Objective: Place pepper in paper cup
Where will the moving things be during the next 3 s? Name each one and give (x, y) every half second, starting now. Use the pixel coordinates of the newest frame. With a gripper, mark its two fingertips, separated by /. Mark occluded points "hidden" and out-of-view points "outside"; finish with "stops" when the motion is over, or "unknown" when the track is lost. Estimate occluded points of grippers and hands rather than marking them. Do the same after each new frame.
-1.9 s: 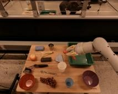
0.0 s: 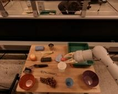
red chili pepper: (67, 62) (62, 60) (60, 61) (58, 62) (58, 62) (59, 62) (60, 65)
robot's right gripper: (65, 59)/(65, 58) (61, 57)/(61, 56) (58, 58)/(58, 57) (57, 59)/(57, 58) (57, 60)/(57, 58) (57, 64)/(57, 55) (59, 66)/(58, 52)

